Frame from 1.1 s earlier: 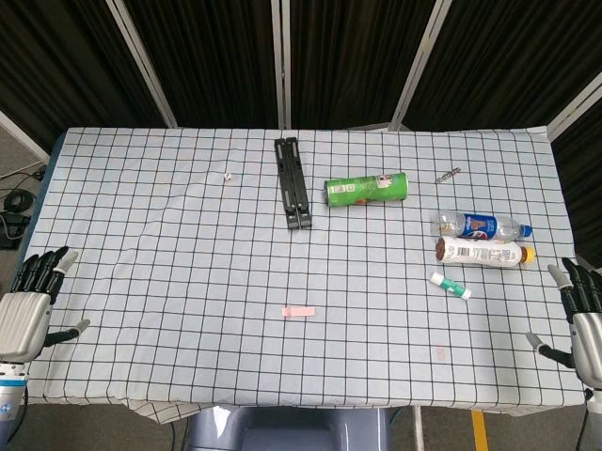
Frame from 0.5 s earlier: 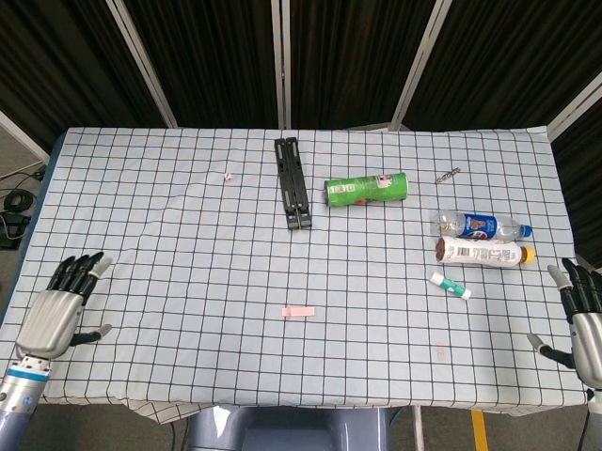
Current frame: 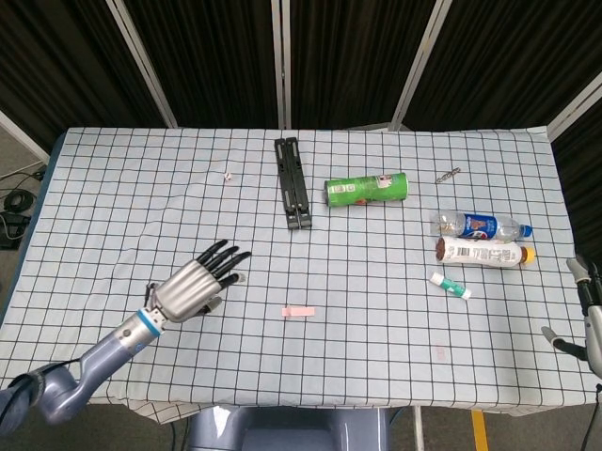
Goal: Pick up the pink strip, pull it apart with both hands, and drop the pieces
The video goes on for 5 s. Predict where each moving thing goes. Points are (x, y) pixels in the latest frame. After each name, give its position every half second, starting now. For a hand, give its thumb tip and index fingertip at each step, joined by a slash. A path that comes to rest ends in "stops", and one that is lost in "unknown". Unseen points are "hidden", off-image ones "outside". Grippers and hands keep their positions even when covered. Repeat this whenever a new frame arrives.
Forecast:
pink paper strip: (298, 311) (298, 311) (298, 311) (298, 311) (293, 309) (273, 270) (284, 249) (300, 243) (309, 246) (319, 246) (325, 247)
left hand: (220, 300)/(245, 277) (274, 305)/(292, 292) (287, 310)/(305, 298) (287, 313)/(298, 305) (285, 308)/(293, 303) (265, 272)/(272, 266) (277, 244)/(282, 241) (293, 235)/(297, 233) (304, 236)/(308, 235) (314, 237)/(316, 234) (319, 239)/(322, 236)
right hand: (543, 328)/(568, 259) (560, 326)/(587, 261) (567, 326)/(598, 261) (567, 326)/(600, 261) (563, 327)/(594, 261) (499, 319)/(518, 249) (409, 289)/(406, 240) (357, 274)/(356, 239) (335, 268)/(335, 242) (331, 265)/(330, 246) (331, 262)/(330, 246)

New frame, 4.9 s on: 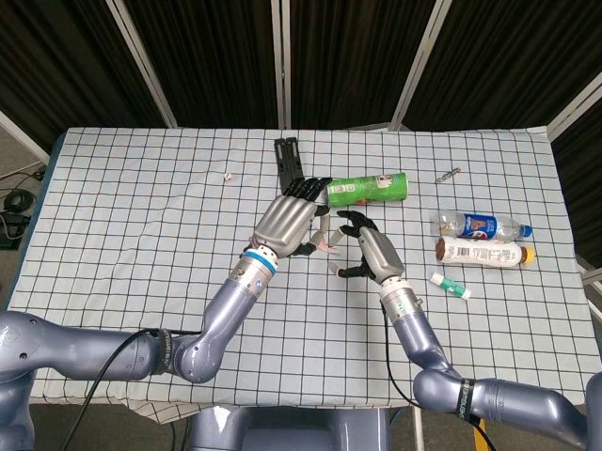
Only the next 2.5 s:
pink paper strip: (325, 247) (325, 247) (322, 243) (305, 226) hidden (229, 298)
light blue paper strip: hidden hidden (335, 255) (348, 264) (339, 283) (339, 283)
left hand: (319, 239)/(322, 236) (321, 240)/(324, 237) (319, 237)/(322, 234) (303, 222)/(307, 218) (242, 238)/(255, 195) (153, 260)/(156, 187)
right hand: (330, 263)/(330, 245) (332, 257)/(331, 250) (336, 259)/(335, 253) (349, 266)/(347, 261) (369, 282)/(368, 219) (425, 282)/(418, 222)

